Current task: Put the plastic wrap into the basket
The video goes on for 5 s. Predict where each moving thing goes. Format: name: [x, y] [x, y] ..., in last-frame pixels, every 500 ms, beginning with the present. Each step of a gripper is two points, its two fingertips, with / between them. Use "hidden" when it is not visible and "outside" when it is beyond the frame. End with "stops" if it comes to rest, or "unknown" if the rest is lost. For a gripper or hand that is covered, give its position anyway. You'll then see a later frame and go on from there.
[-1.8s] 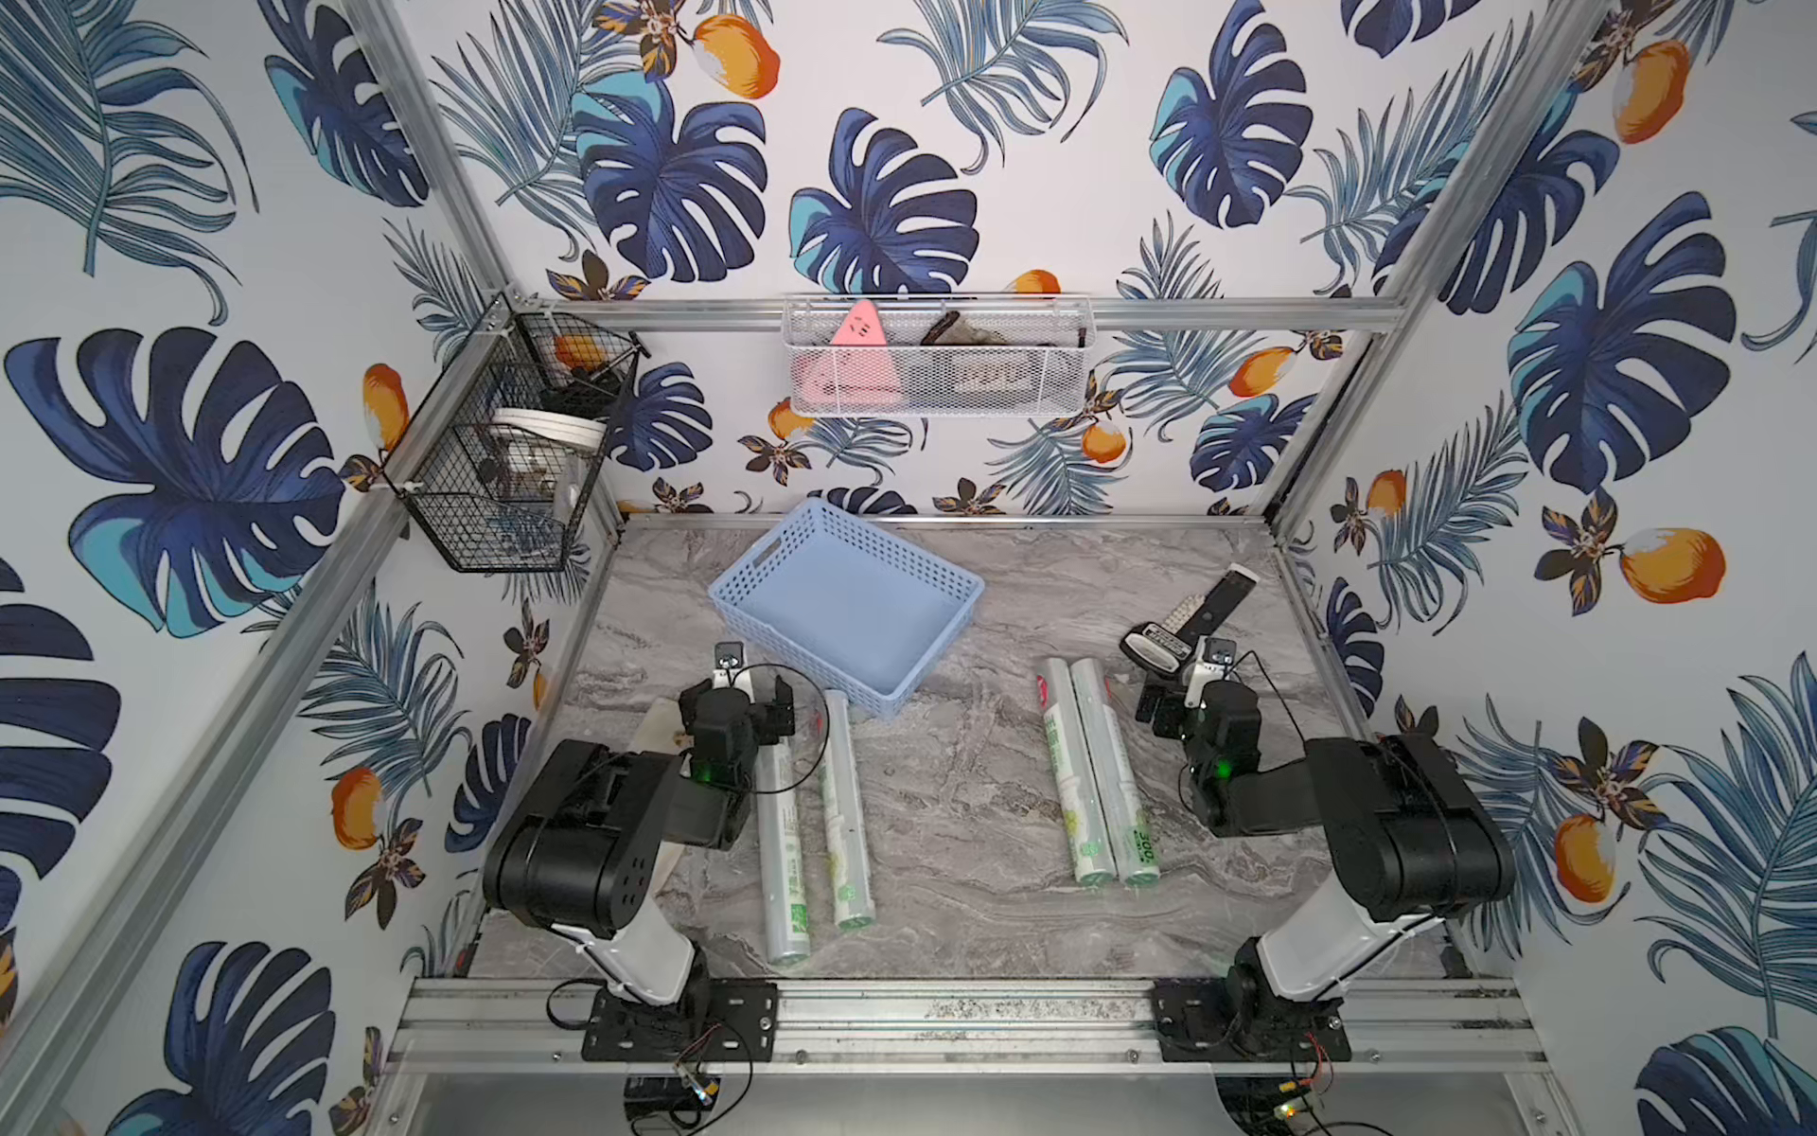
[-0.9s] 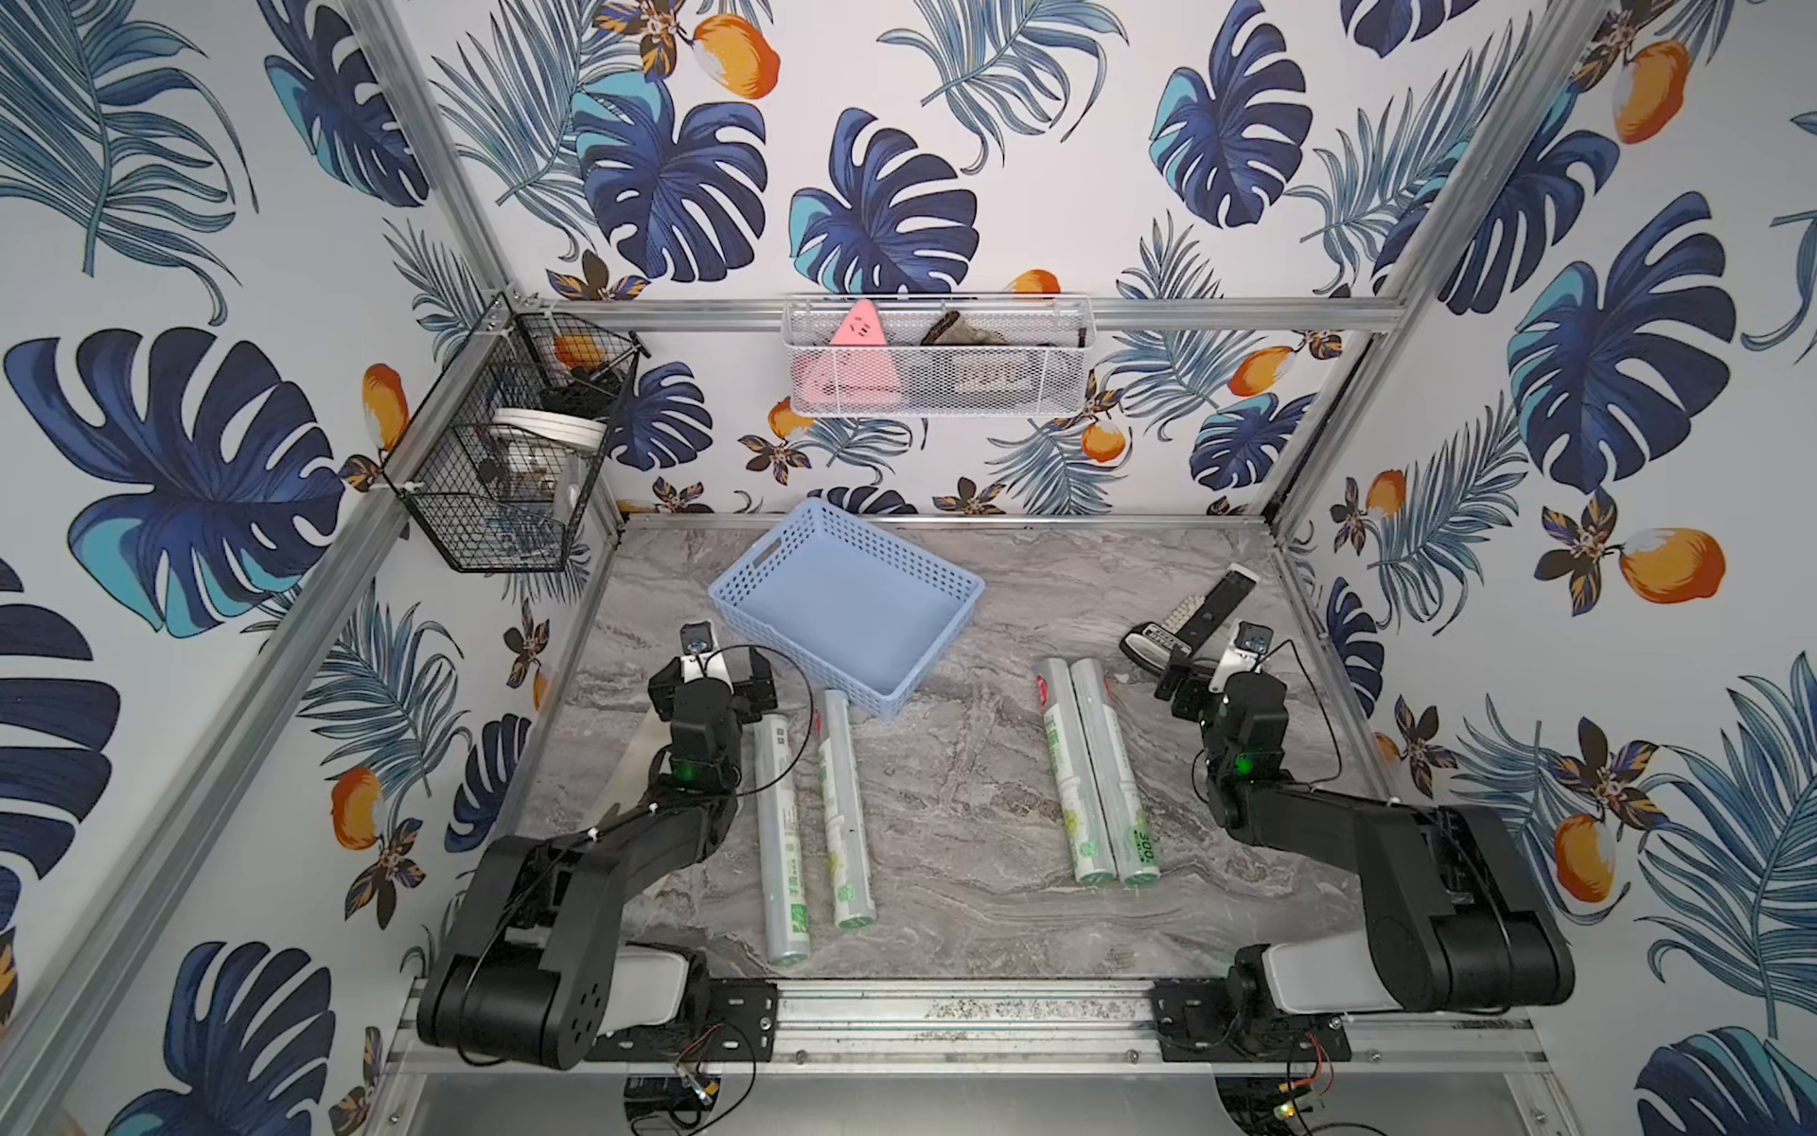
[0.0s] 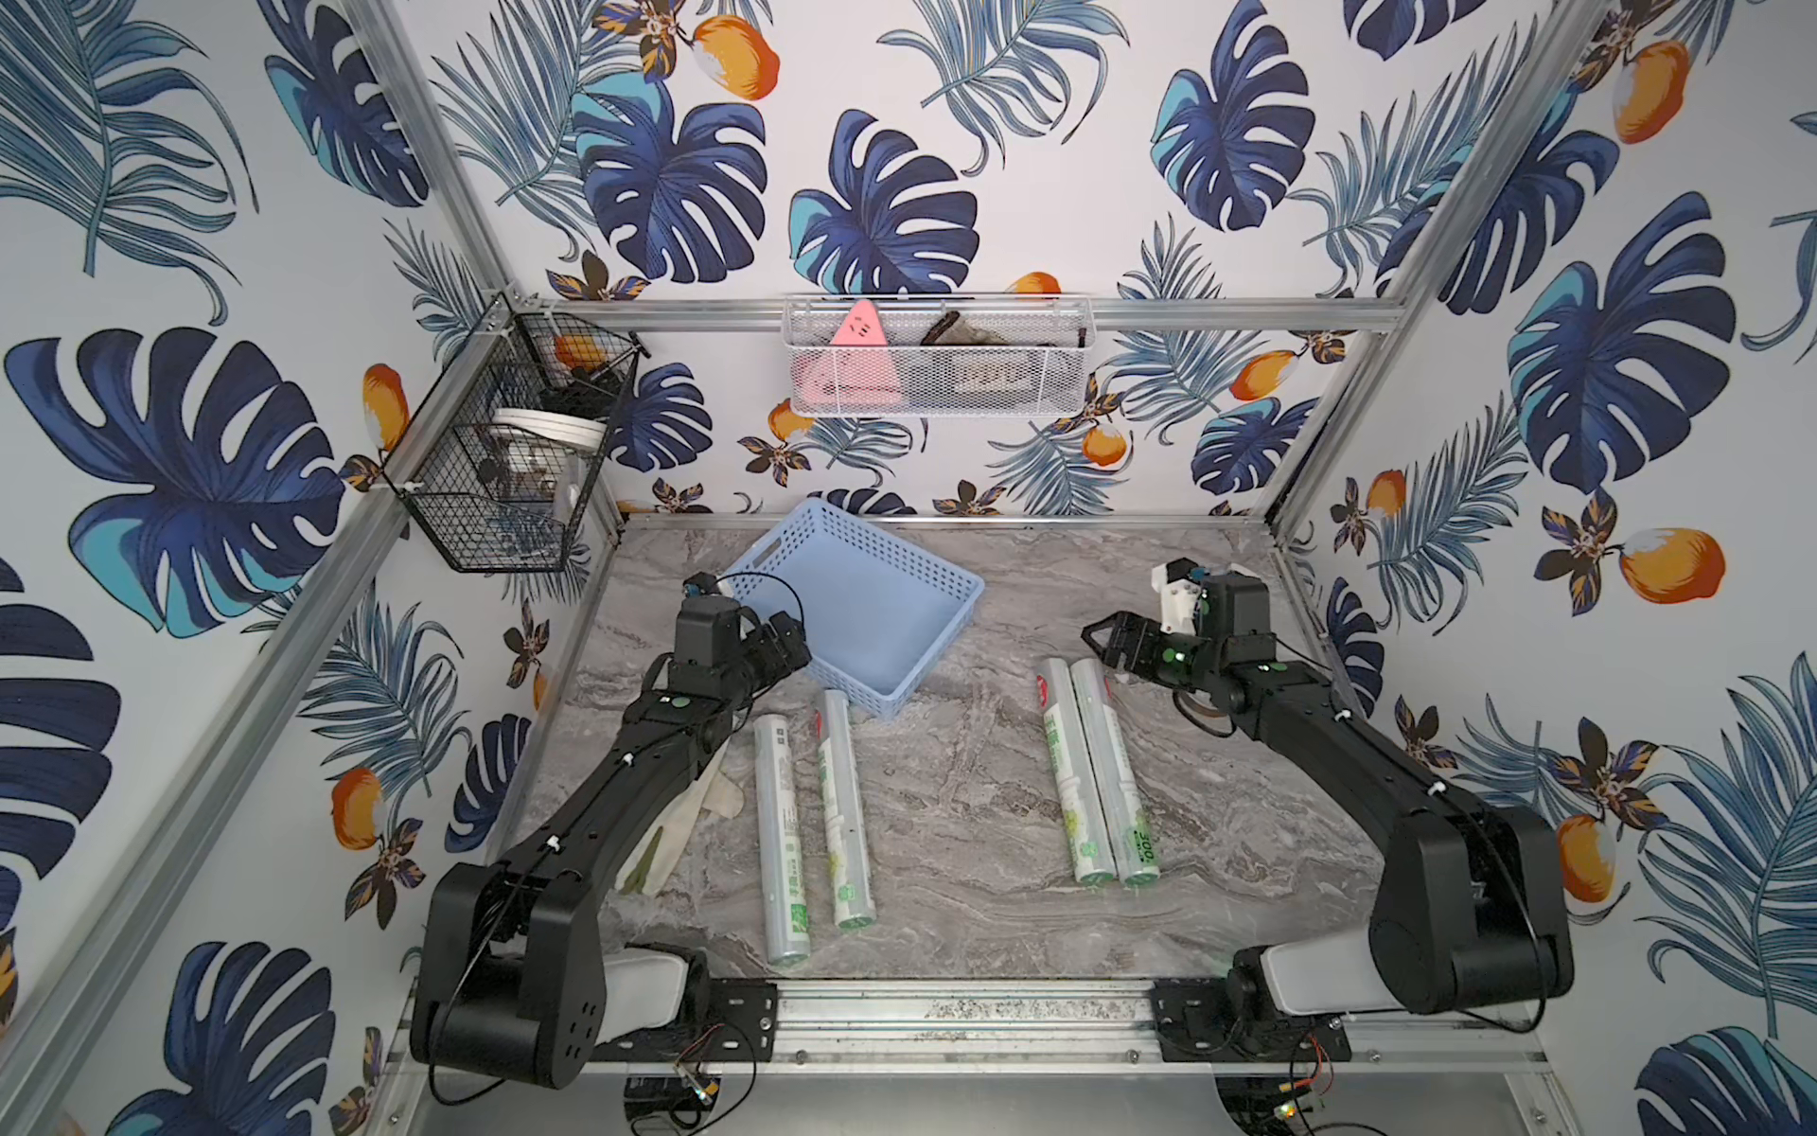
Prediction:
blue plastic basket: [846, 602] [846, 602] [846, 602] [861, 600] [922, 624] [938, 669] [944, 706] [955, 729] stops
robot's left gripper: [748, 654]/[802, 627] [794, 670]/[833, 650] [795, 661]/[821, 643] [811, 650]/[824, 641] [843, 648]/[852, 644] [844, 691]/[853, 689] [847, 749]/[859, 748] [858, 774]/[869, 773] [859, 781]/[871, 781] [867, 797]/[881, 796] [853, 765]/[876, 764]
robot's right gripper: [1082, 633]/[1123, 649] [1010, 634]/[1052, 642] [1020, 654]/[1066, 662] [1027, 668]/[1078, 676] [1043, 664]/[1101, 673] [1078, 673]/[1144, 691] [1099, 728]/[1166, 749] [1103, 751]/[1164, 769] [1097, 758]/[1154, 773] [1092, 765]/[1139, 776] [1094, 762]/[1134, 771]

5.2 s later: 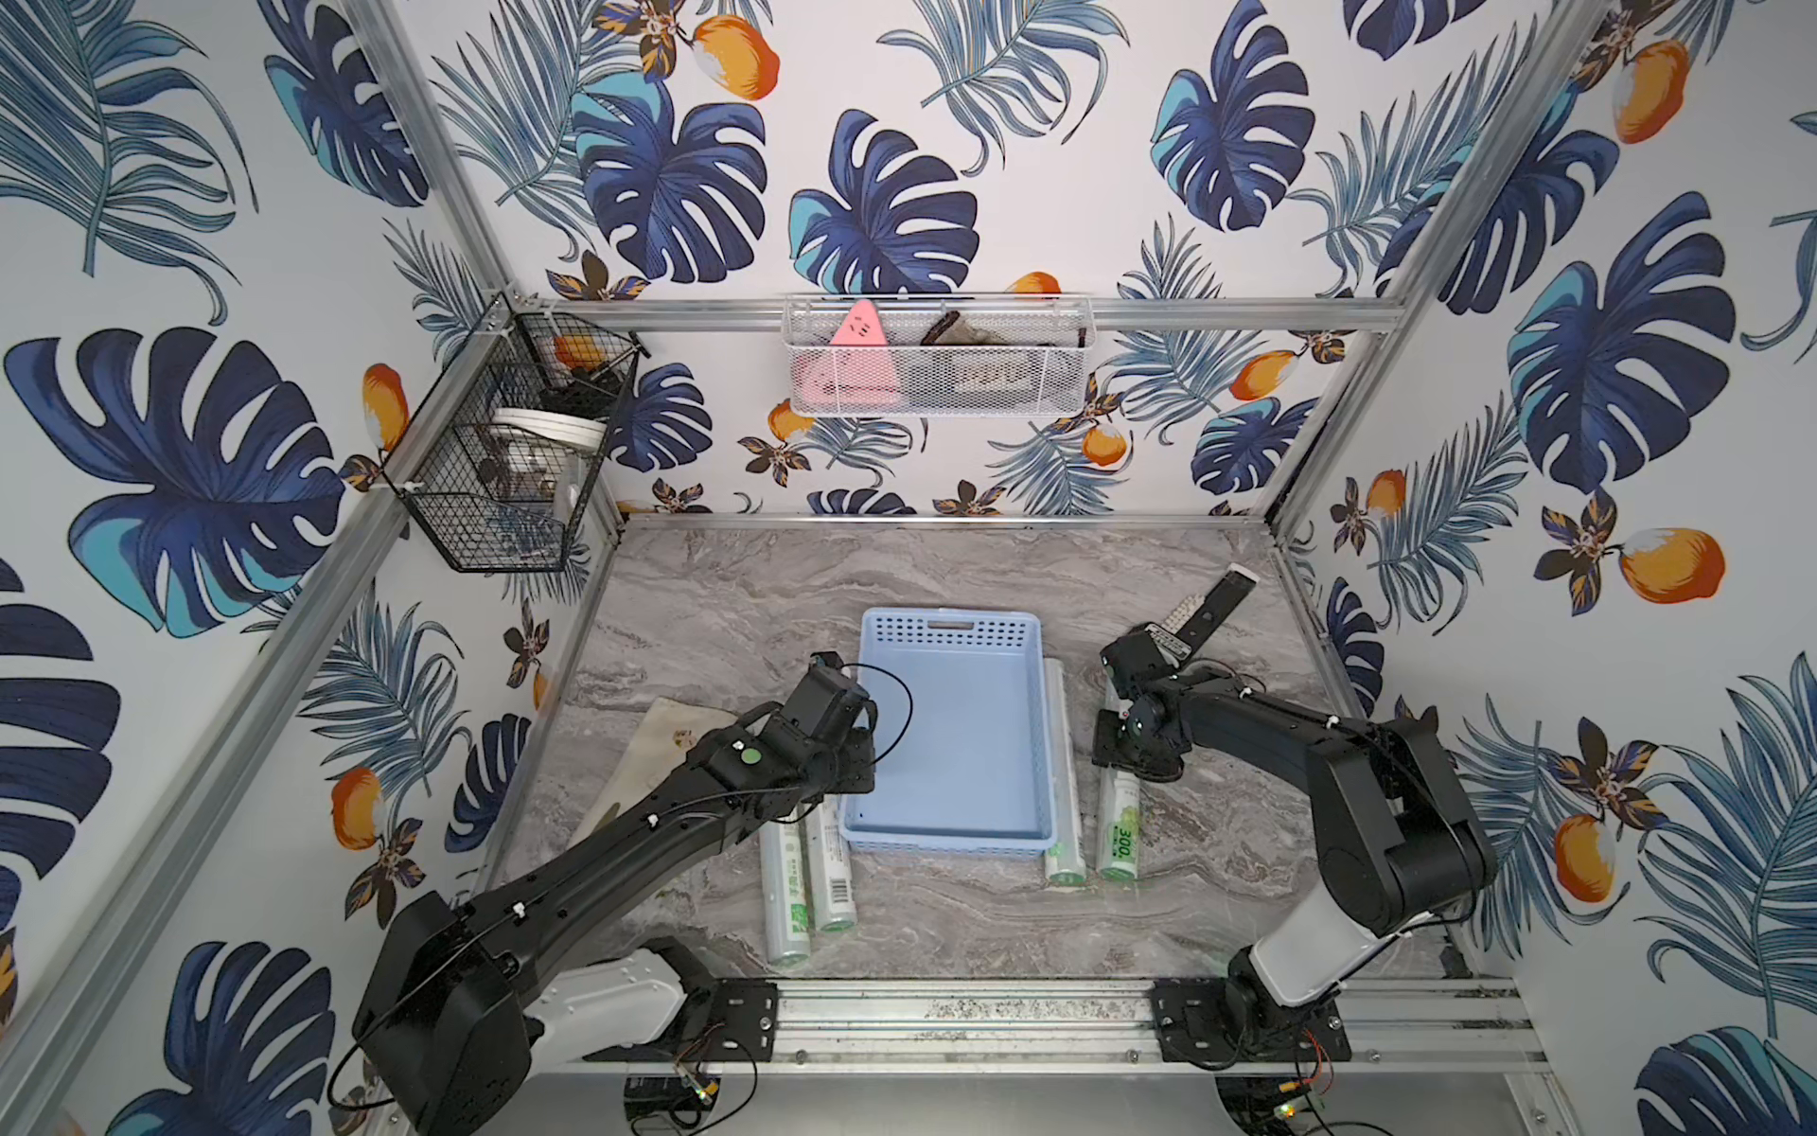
plastic wrap roll with green label: [1119, 767] [1128, 757] [1090, 699] [1016, 700] [1002, 724] [1005, 730] [1011, 727] stops
robot's left gripper: [846, 755]/[871, 755] [845, 738]/[873, 738] [826, 720]/[875, 718] [799, 715]/[869, 702] [795, 705]/[867, 690] [795, 708]/[868, 696] [794, 719]/[867, 709] [801, 721]/[874, 714] [807, 717]/[880, 712] [790, 705]/[864, 697] [883, 715]/[949, 724]
robot's right gripper: [1097, 759]/[1133, 767] [1111, 744]/[1148, 752] [1060, 687]/[1096, 694] [988, 691]/[1024, 696] [980, 715]/[1016, 718] [986, 734]/[1021, 734] [992, 727]/[1027, 724] [998, 722]/[1036, 717] [999, 711]/[1039, 707] [1021, 689]/[1078, 691] [1099, 701]/[1153, 722]

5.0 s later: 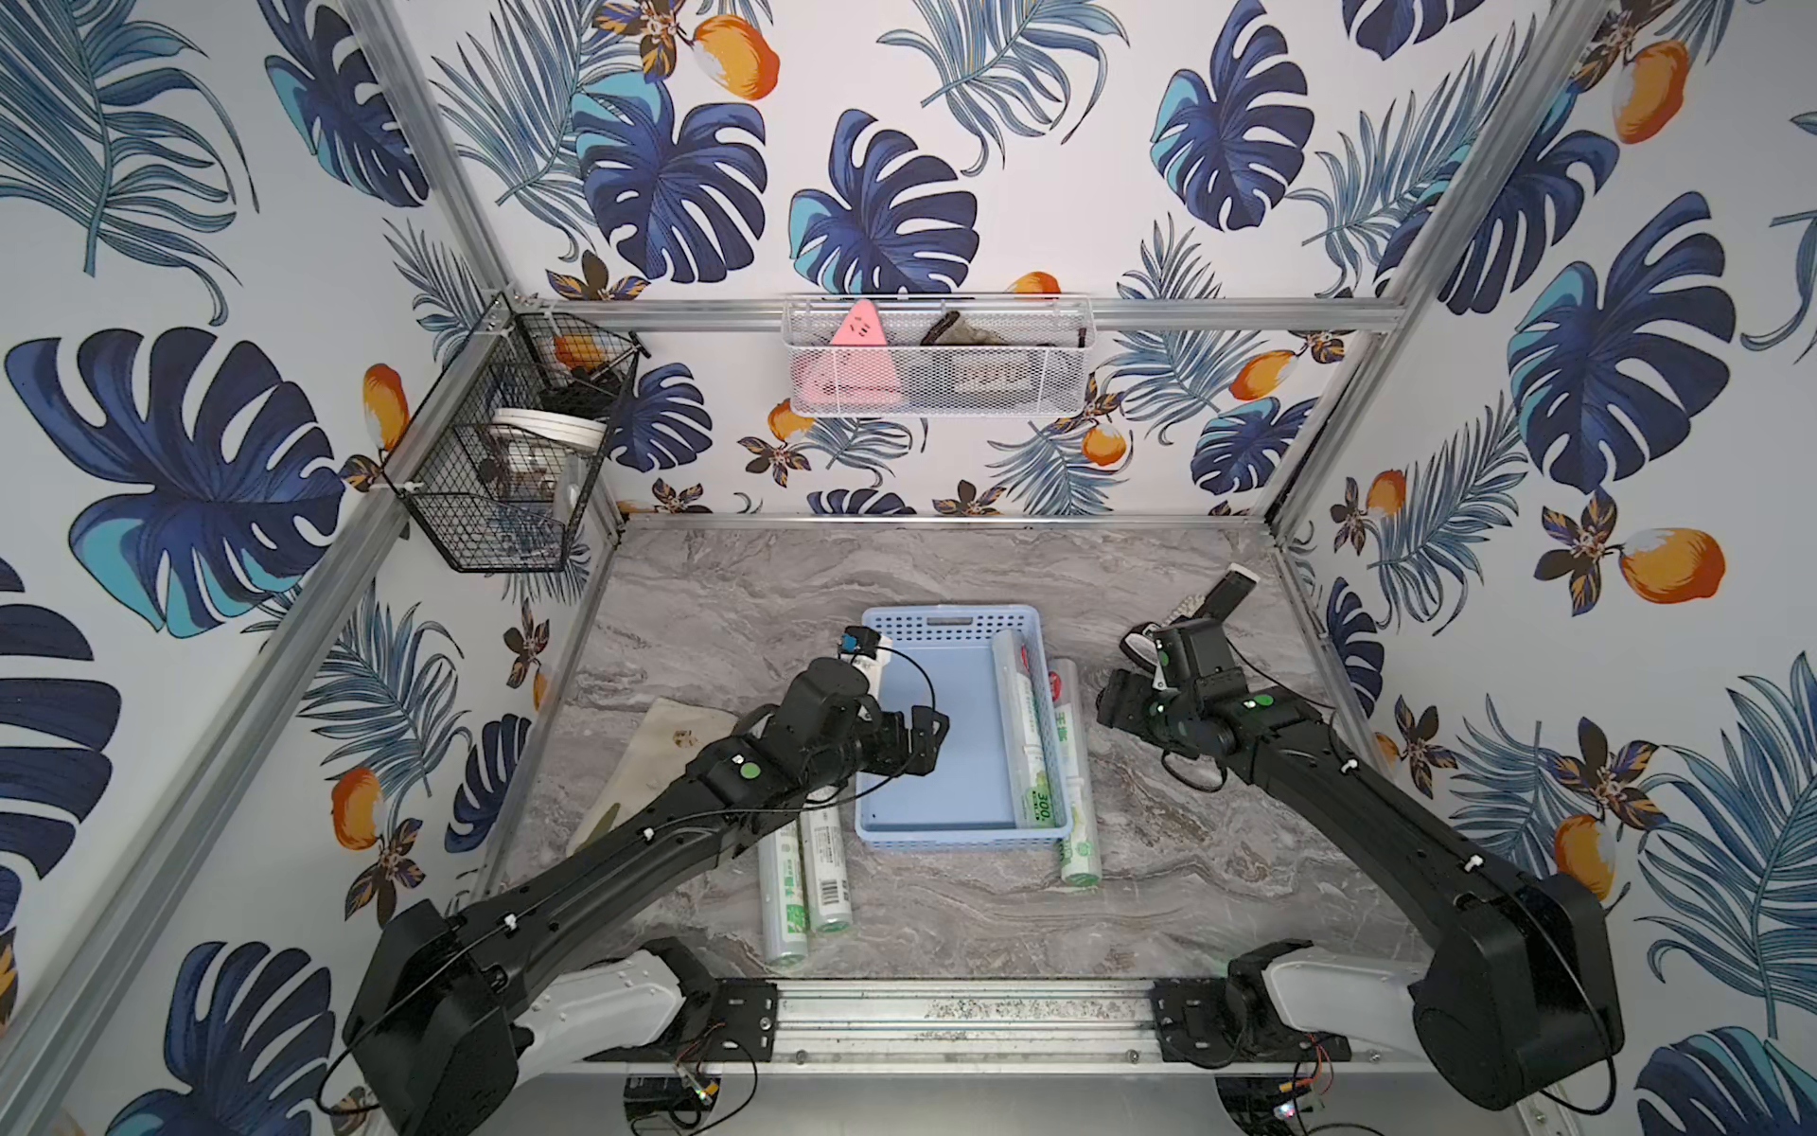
plastic wrap roll with red logo: [1073, 770] [1073, 770] [1073, 770] [1076, 770] [1104, 770] [1111, 763] [1133, 713] [1050, 708] [970, 719] stops
robot's left gripper: [882, 715]/[949, 724] [968, 746]/[1036, 777] [1024, 755]/[1094, 795] [1009, 756]/[1080, 793] [1005, 755]/[1076, 793] [1003, 754]/[1075, 791] [991, 726]/[1069, 760] [901, 690]/[980, 709] [816, 707]/[891, 705] [840, 719]/[907, 713] [879, 720]/[941, 717]
robot's right gripper: [1099, 700]/[1153, 722] [1085, 733]/[1128, 755] [1066, 745]/[1106, 765] [1053, 749]/[1093, 764] [1080, 755]/[1122, 765] [1087, 759]/[1123, 767] [1116, 685]/[1154, 696] [1011, 688]/[1047, 691] [937, 695]/[974, 696] [938, 690]/[974, 692] [952, 694]/[988, 696]

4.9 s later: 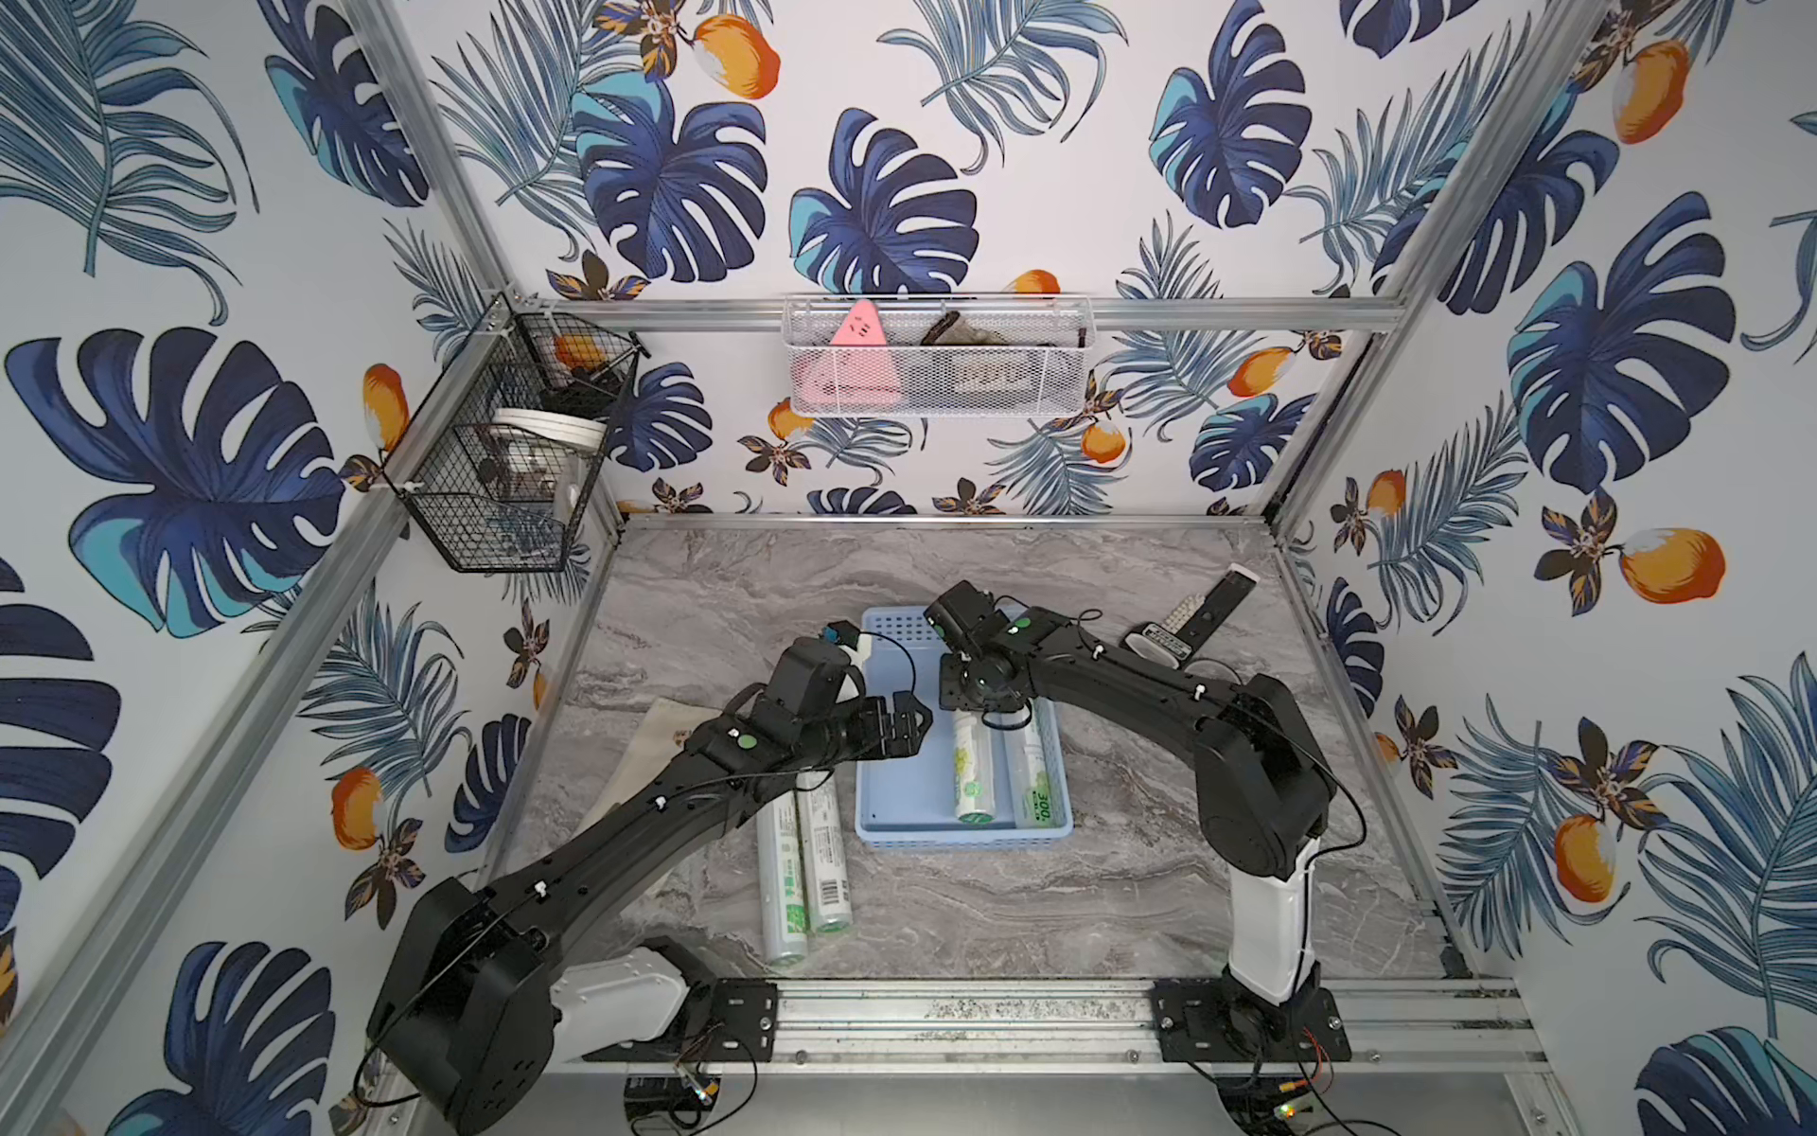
robot's left gripper: [868, 721]/[931, 717] [894, 726]/[958, 728] [898, 729]/[962, 735] [899, 728]/[965, 734] [897, 726]/[963, 733] [896, 727]/[961, 733] [895, 726]/[961, 734] [888, 723]/[954, 732] [823, 725]/[895, 730] [805, 764]/[854, 762] [799, 787]/[840, 784]
robot's right gripper: [949, 692]/[985, 694] [955, 705]/[989, 706] [961, 715]/[996, 714] [964, 716]/[998, 715] [965, 714]/[999, 713] [968, 713]/[1003, 713] [969, 714]/[1005, 714] [970, 702]/[1010, 703] [971, 676]/[1016, 680] [912, 695]/[957, 694] [903, 707]/[949, 705]

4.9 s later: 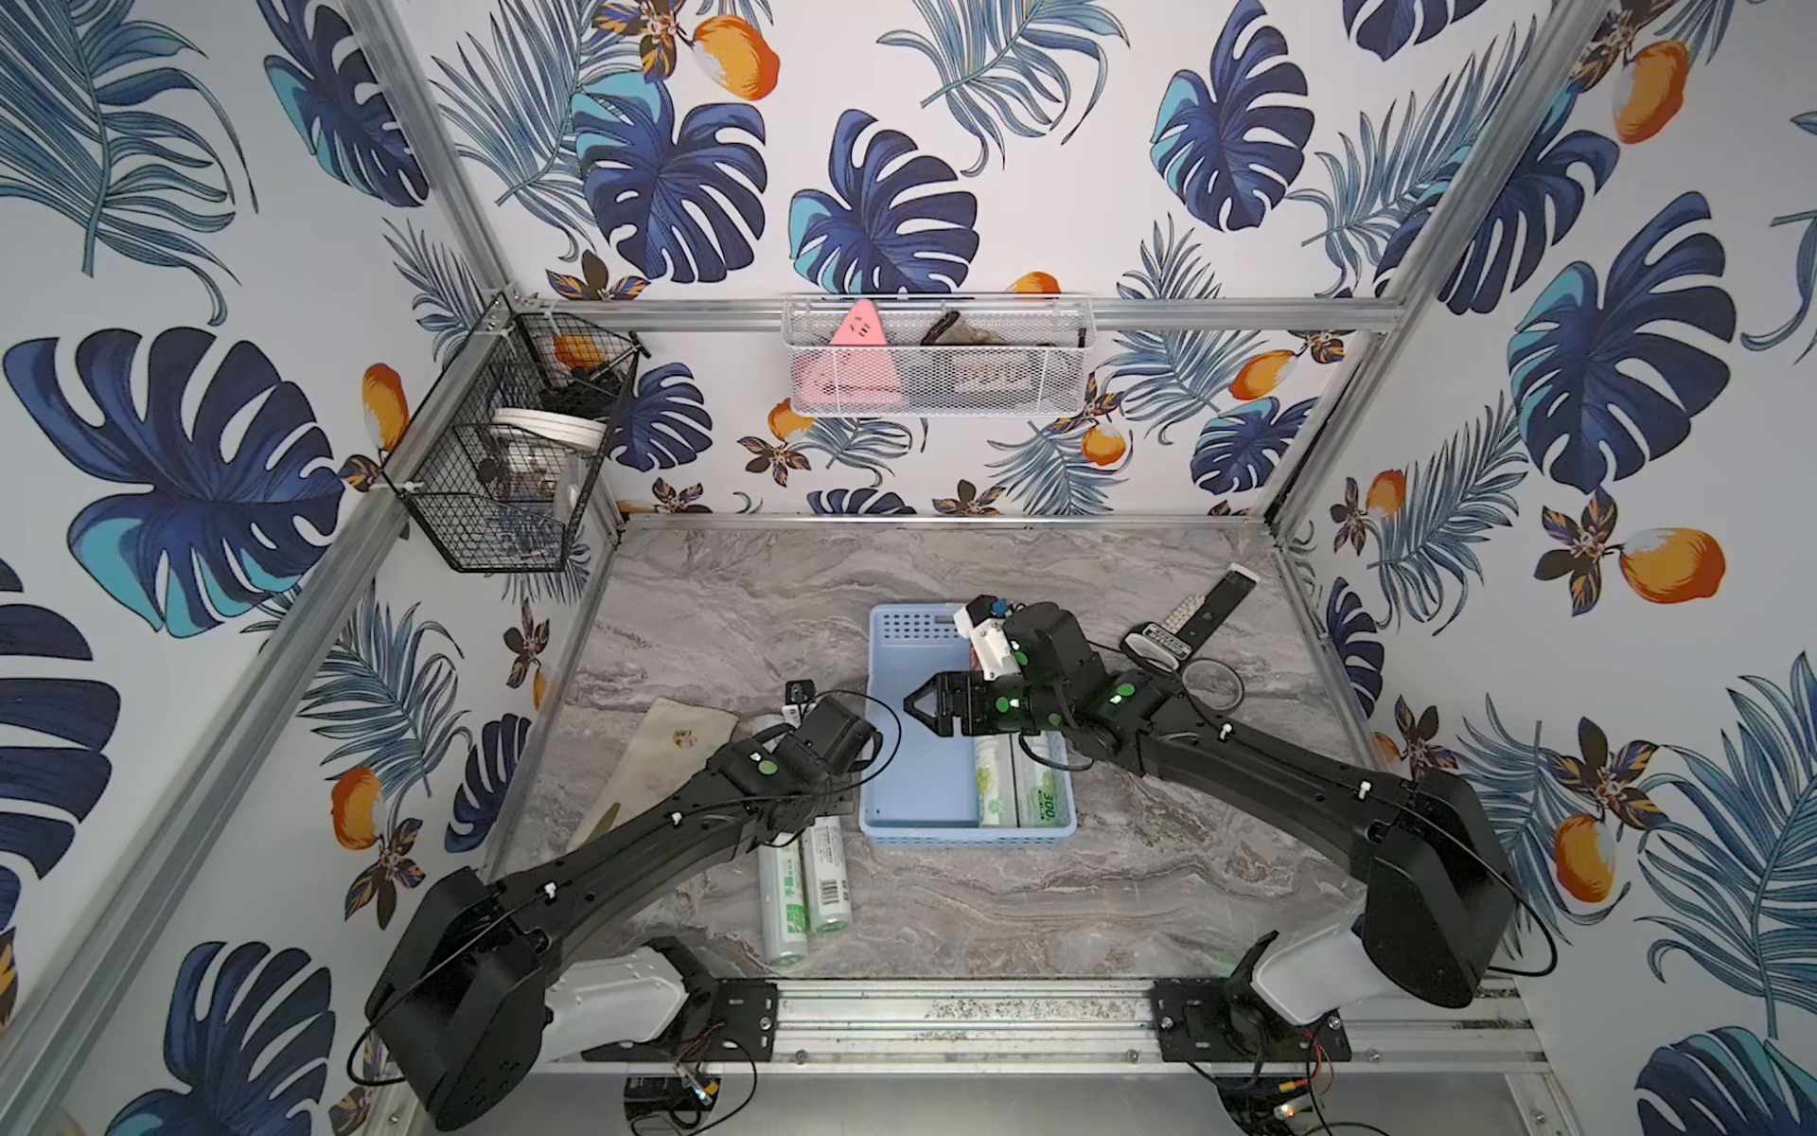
plastic wrap roll with barcode: [821, 809] [821, 809] [822, 804] [822, 801] [818, 803] [809, 785] [812, 747] [871, 723] [921, 714] [950, 712] [951, 719]
robot's left gripper: [798, 783]/[840, 779] [796, 797]/[836, 791] [799, 791]/[836, 784] [799, 797]/[843, 788] [799, 802]/[842, 794] [791, 787]/[831, 779] [797, 746]/[837, 737] [860, 721]/[898, 716] [924, 701]/[960, 696] [937, 712]/[974, 707] [931, 720]/[967, 716]
robot's right gripper: [905, 706]/[951, 704] [868, 727]/[912, 722] [851, 761]/[897, 752] [852, 765]/[901, 756] [853, 761]/[904, 751] [859, 757]/[911, 746] [871, 736]/[924, 727] [920, 692]/[976, 692] [981, 675]/[1030, 692] [985, 683]/[1034, 701] [986, 693]/[1039, 709]

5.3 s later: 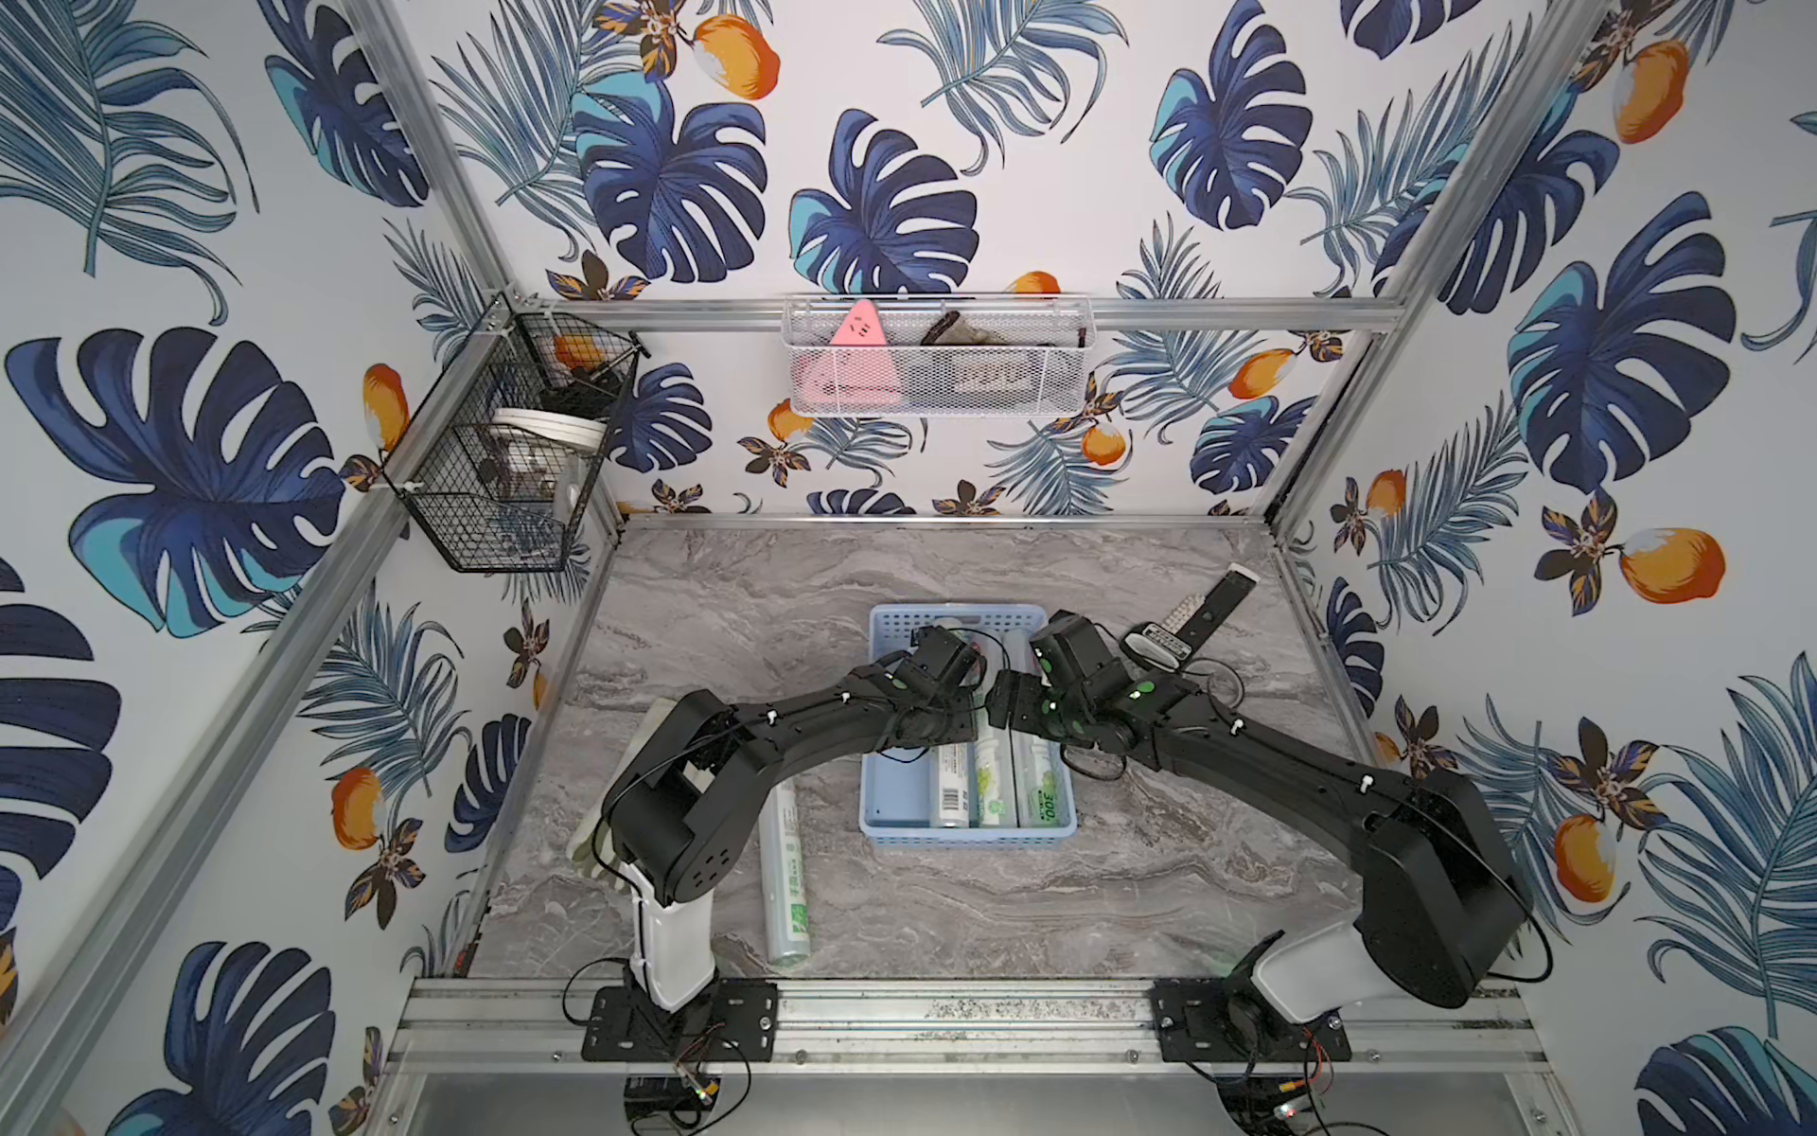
robot's left gripper: [935, 725]/[971, 720] [939, 729]/[974, 724] [938, 729]/[974, 724] [939, 730]/[974, 725] [940, 731]/[977, 726] [941, 733]/[980, 727] [942, 725]/[986, 717] [888, 714]/[934, 708] [759, 751]/[805, 738] [710, 819]/[776, 789] [734, 845]/[798, 815]
robot's right gripper: [987, 701]/[1045, 715] [987, 709]/[1046, 726] [986, 708]/[1046, 725] [987, 707]/[1048, 723] [989, 707]/[1049, 722] [992, 704]/[1053, 720] [994, 705]/[1056, 720] [975, 701]/[1033, 713] [866, 745]/[924, 737] [806, 792]/[866, 771] [815, 780]/[879, 758]

